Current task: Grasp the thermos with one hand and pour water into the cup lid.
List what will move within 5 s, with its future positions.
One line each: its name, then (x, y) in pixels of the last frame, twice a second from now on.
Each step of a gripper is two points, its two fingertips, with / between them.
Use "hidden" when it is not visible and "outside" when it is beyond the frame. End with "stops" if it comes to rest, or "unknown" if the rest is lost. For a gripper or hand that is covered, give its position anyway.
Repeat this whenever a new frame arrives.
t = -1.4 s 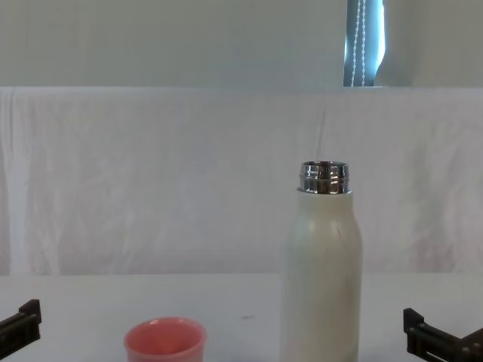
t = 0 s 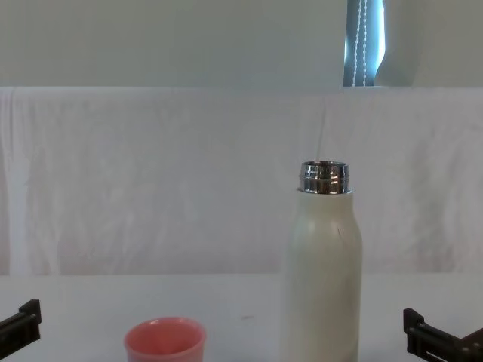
white thermos with steel neck: (321, 291) (321, 291) (321, 291) (321, 291) (321, 291) (321, 291) (320, 291) (317, 290) (315, 289) (313, 289) (311, 289)
robot's right gripper: (407, 303)/outside (407, 303)/outside (363, 307)/(440, 297) (318, 323)/(393, 310) (297, 319)/(371, 305) (288, 306)/(360, 294) (287, 299)/(358, 288) (283, 298)/(352, 287) (278, 296)/(346, 285) (272, 296)/(339, 285) (273, 297)/(338, 286)

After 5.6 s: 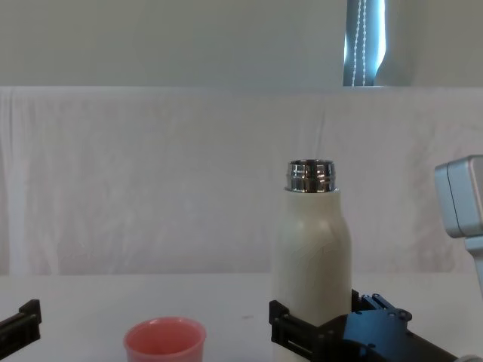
white thermos with steel neck: (311, 289) (316, 271) (324, 233) (324, 230) (319, 239) (314, 241) (306, 250) (304, 262) (306, 273) (308, 279) (306, 282)
robot's right gripper: (274, 297)/(338, 287) (281, 269)/(345, 260) (289, 224)/(353, 211) (292, 247)/(354, 214) (292, 261)/(347, 216) (293, 267)/(341, 213) (285, 279)/(327, 220) (286, 292)/(322, 228) (292, 308)/(320, 240) (294, 313)/(317, 242) (293, 316)/(311, 243)

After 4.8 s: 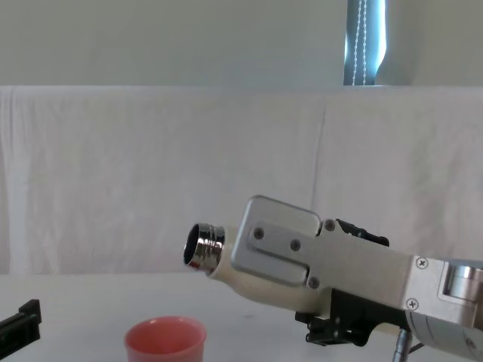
white thermos with steel neck: (307, 279) (305, 287) (302, 290) (299, 287) (300, 280) (303, 275) (304, 273) (305, 271) (306, 270) (305, 270) (302, 270)
robot's right gripper: (292, 313)/(313, 242) (292, 322)/(307, 248) (291, 327)/(300, 252) (290, 324)/(297, 248) (294, 317)/(298, 241) (296, 313)/(301, 238) (297, 310)/(302, 235) (299, 309)/(303, 233) (300, 307)/(304, 232) (300, 309)/(303, 233) (297, 307)/(300, 232)

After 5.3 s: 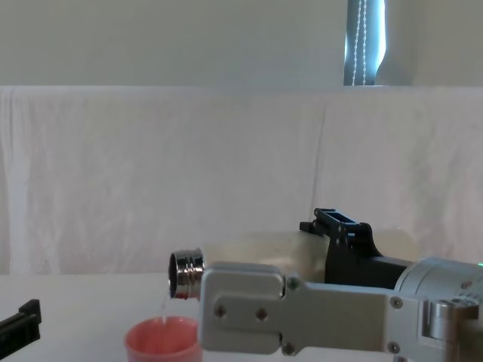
white thermos with steel neck: (299, 270) (291, 265) (288, 256) (285, 247) (282, 237) (295, 235) (308, 232) (330, 232) (340, 242) (347, 260) (347, 277)
robot's right gripper: (291, 308)/(297, 232) (279, 306)/(290, 230) (270, 294)/(292, 219) (263, 281)/(294, 209) (260, 268)/(300, 201) (265, 263)/(312, 202) (278, 256)/(331, 205) (298, 251)/(356, 213) (306, 253)/(366, 226) (310, 270)/(369, 250) (314, 283)/(372, 268)

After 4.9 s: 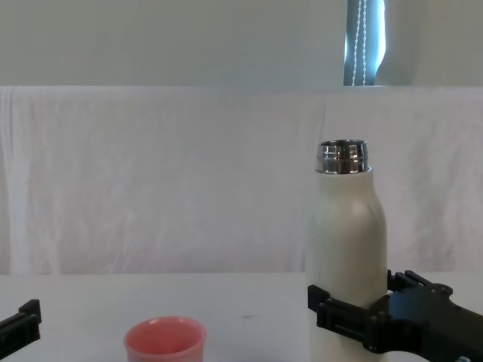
white thermos with steel neck: (347, 275) (347, 282) (345, 286) (344, 287) (345, 287) (347, 289) (346, 289) (346, 289) (350, 290) stops
robot's right gripper: (312, 282)/(370, 266) (313, 287)/(370, 273) (311, 291)/(368, 277) (311, 291)/(368, 278) (312, 291)/(368, 278) (311, 291)/(370, 278) (311, 293)/(370, 279) (314, 295)/(373, 281) (320, 300)/(381, 286) (328, 304)/(388, 289) (339, 306)/(401, 291)

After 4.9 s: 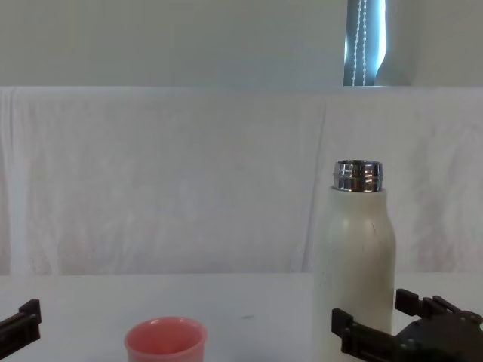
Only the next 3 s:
robot's right gripper: (336, 305)/(397, 290) (358, 313)/(421, 297) (356, 324)/(422, 303) (351, 337)/(420, 316) (347, 341)/(416, 320) stops

